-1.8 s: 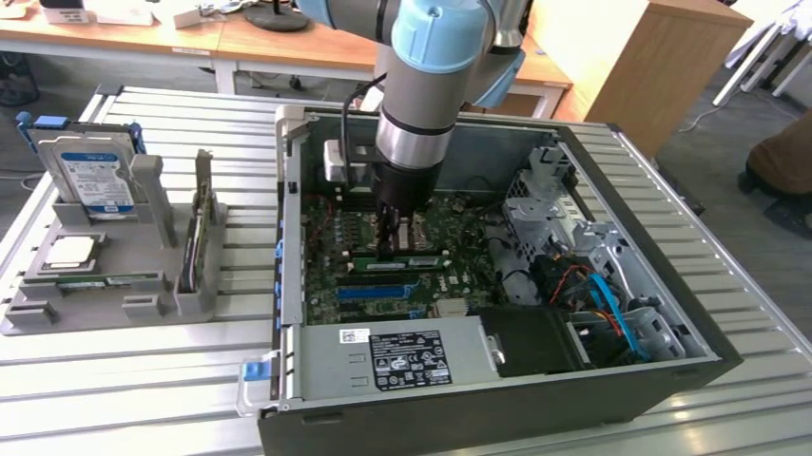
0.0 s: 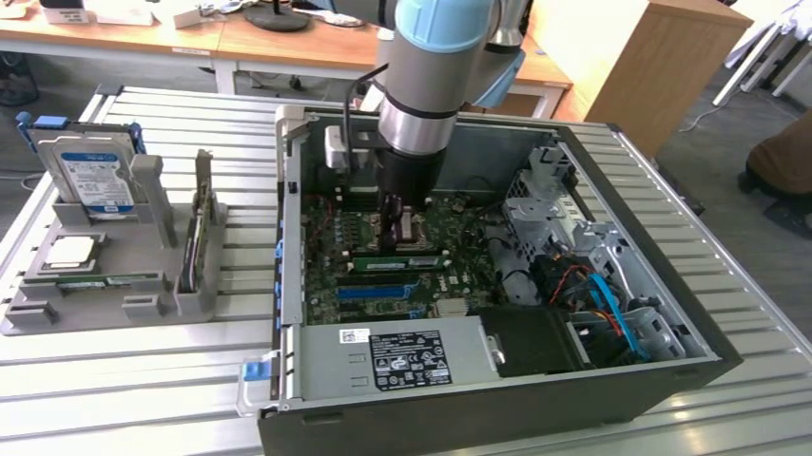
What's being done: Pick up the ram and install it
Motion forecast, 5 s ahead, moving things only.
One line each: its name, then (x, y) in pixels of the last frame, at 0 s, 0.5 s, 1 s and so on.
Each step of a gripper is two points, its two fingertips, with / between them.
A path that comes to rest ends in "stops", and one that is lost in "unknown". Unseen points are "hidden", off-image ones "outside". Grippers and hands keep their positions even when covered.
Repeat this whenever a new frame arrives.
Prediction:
black robot gripper: (387, 253)/(388, 248) (388, 249)/(389, 244) (389, 244)/(390, 239) (390, 240)/(391, 235) (391, 236)/(392, 231) (396, 236)/(397, 231) (401, 236)/(402, 231) (406, 237)/(407, 232) (411, 237)/(412, 232) (416, 238)/(417, 233) (420, 238)/(420, 233)

